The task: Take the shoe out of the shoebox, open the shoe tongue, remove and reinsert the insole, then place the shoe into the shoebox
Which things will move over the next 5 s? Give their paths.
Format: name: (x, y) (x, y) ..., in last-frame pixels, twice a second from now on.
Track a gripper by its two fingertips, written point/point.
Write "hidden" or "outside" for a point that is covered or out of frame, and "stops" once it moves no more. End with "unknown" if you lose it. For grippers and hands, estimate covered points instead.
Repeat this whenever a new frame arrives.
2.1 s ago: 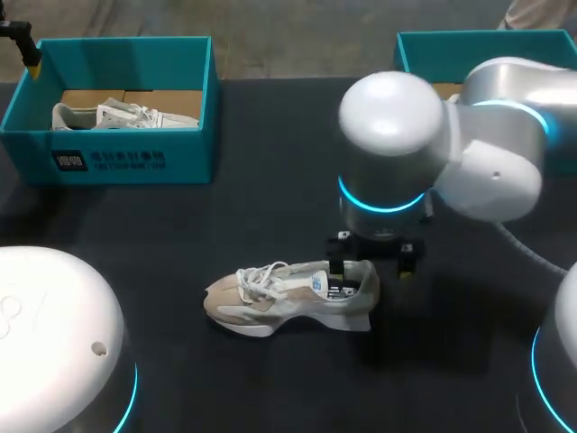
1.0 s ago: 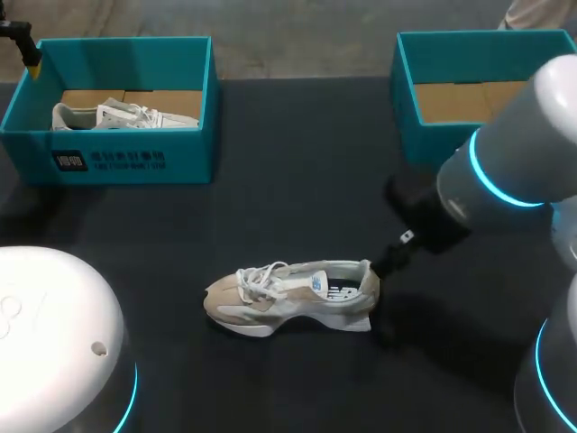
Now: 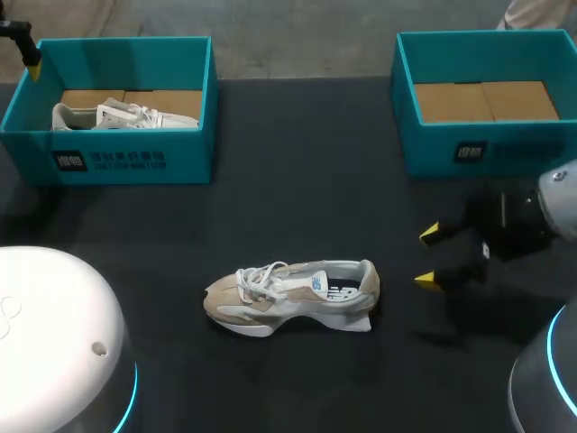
robot's right gripper: (419, 282)/(424, 244) (423, 294)/(427, 252) (412, 300)/(417, 259) (404, 311)/(408, 270) (405, 316)/(405, 275) (406, 314)/(404, 273) (385, 310)/(382, 270) (371, 313)/(368, 272) (361, 316)/(359, 275) (351, 317)/(348, 275) (342, 318)/(339, 276)

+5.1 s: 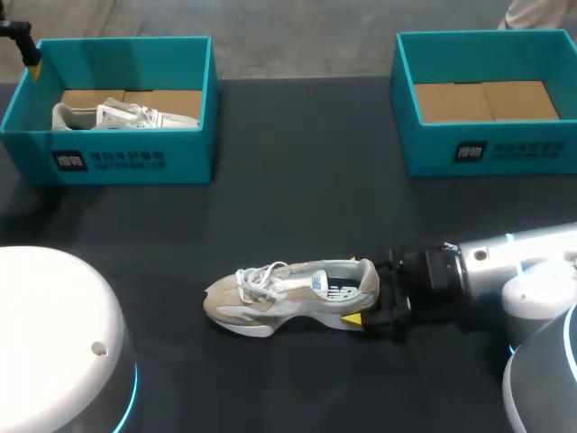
robot's left gripper: (33, 76)/outside (33, 76)/outside (33, 76)/outside (43, 91)/outside (73, 112)/(22, 128) (72, 111)/(33, 133) (95, 162)/(76, 191) (97, 176)/(103, 206) (112, 209)/(134, 236) (124, 243)/(166, 263) (133, 269)/(179, 280)

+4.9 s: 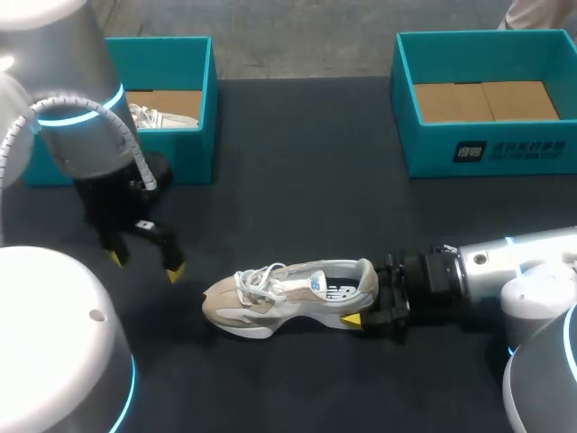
robot's left gripper: (127, 260)/(172, 275) (165, 281)/(218, 286) (204, 287)/(259, 289) (218, 288)/(273, 286) (251, 282)/(306, 277) (274, 277)/(326, 274) (282, 284)/(332, 286) (278, 283)/(327, 288) (277, 283)/(324, 290) stops

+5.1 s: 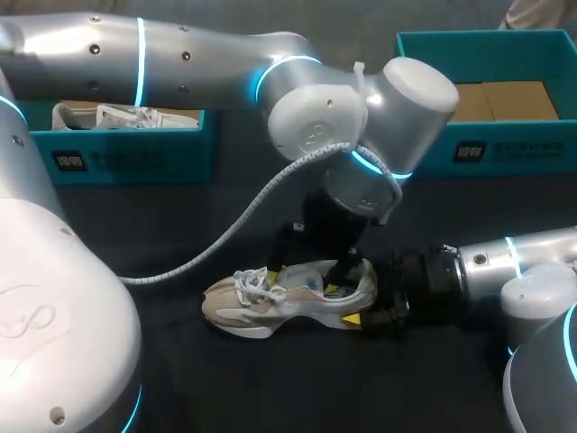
robot's left gripper: (272, 281)/(318, 290) (261, 276)/(308, 284) (251, 272)/(301, 275) (268, 275)/(309, 278) (285, 276)/(298, 277) (277, 274)/(279, 274) (248, 271)/(251, 271) (208, 283)/(210, 282) (197, 296)/(208, 293) (182, 282)/(216, 277) (195, 260)/(201, 261)

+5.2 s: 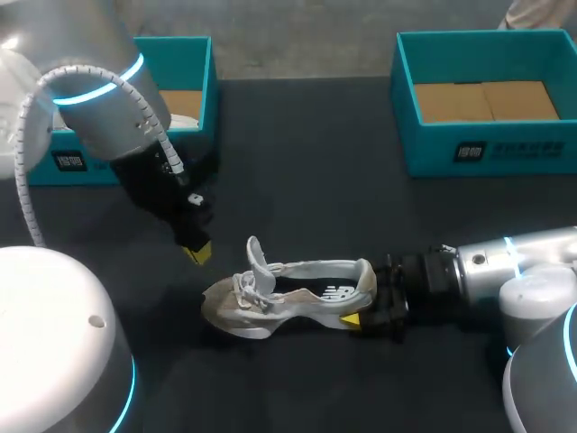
robot's left gripper: (203, 259)/(204, 259) (223, 252)/(224, 253) (239, 247)/(240, 248) (286, 242)/(286, 243) (321, 257)/(321, 257) (333, 266)/(333, 267) (332, 282)/(332, 283) (315, 296)/(315, 297) (302, 308)/(302, 308) (295, 311)/(295, 311) (303, 317)/(303, 317)

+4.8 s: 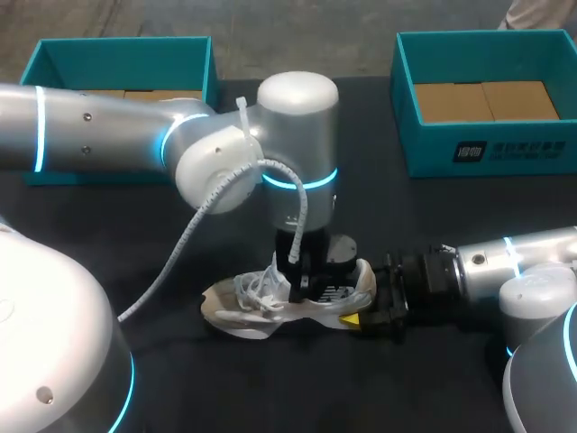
black and blue insole: (290, 297) (290, 297) (290, 297) (290, 296) (290, 292) (290, 289) (290, 285) (291, 283) (292, 286) stops
robot's left gripper: (299, 315)/(299, 315) (305, 309)/(305, 317) (305, 299)/(305, 312) (307, 297)/(307, 301) (310, 297)/(310, 299) (304, 288)/(304, 289) (300, 283)/(300, 284) (295, 281)/(294, 282) (309, 269)/(303, 286) (316, 271)/(311, 299) (323, 277)/(323, 301)

